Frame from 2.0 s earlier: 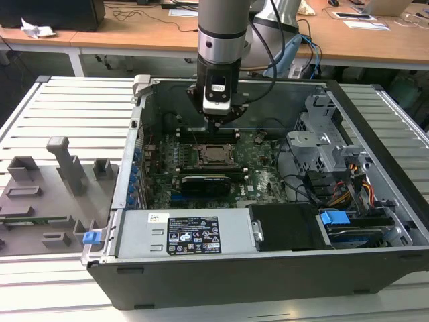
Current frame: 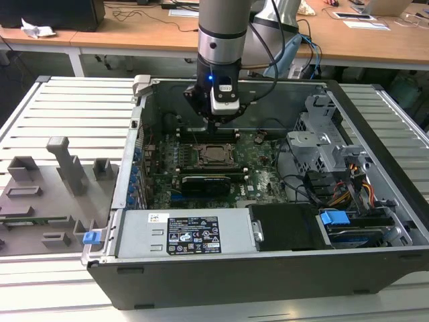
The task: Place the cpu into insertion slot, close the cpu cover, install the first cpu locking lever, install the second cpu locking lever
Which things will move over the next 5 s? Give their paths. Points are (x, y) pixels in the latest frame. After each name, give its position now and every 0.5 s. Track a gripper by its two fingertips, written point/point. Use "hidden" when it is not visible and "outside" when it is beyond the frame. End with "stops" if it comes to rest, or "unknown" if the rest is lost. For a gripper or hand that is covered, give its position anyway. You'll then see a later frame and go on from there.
gripper: (211, 140)/(211, 140) (211, 140)/(210, 140) (210, 140)/(210, 140) (210, 140)/(209, 140) (209, 140)/(209, 140) (209, 140)/(209, 140) (209, 140)/(208, 140) (207, 140)/(207, 140) (202, 140)/(201, 140) (198, 141)/(198, 141) (193, 141)/(193, 141)

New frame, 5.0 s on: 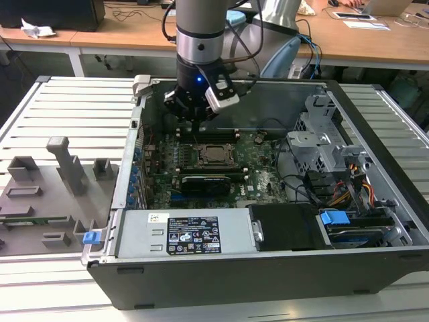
gripper: (193, 141)/(193, 141) (183, 141)/(183, 141) (182, 138)/(181, 138) (183, 137)/(182, 137) (184, 137)/(184, 137) (184, 137)/(184, 137) (185, 137)/(185, 137) (188, 137)/(188, 137) (191, 137)/(191, 137) stops

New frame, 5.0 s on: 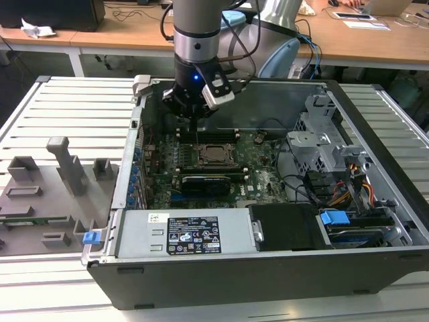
metal CPU locking lever: (197, 135) (197, 135) (197, 135) (197, 135) (197, 135) (197, 135) (199, 134) (208, 137) (212, 139) stops
gripper: (192, 137)/(192, 137) (189, 138)/(189, 138) (187, 137)/(187, 137) (188, 135)/(188, 135) (189, 135)/(188, 135) (190, 135)/(190, 135) (193, 135)/(193, 135) (197, 135)/(196, 135) (200, 135)/(200, 135) stops

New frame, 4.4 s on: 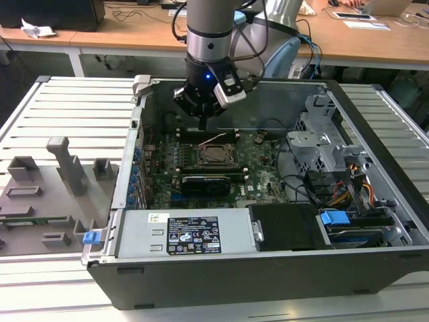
gripper: (201, 135)/(201, 135) (202, 135)/(202, 135) (204, 136)/(204, 136) (206, 135)/(206, 135) (208, 134)/(208, 134) (208, 136)/(208, 136) (209, 139)/(209, 139) (211, 141)/(211, 141) (213, 141)/(213, 141) stops

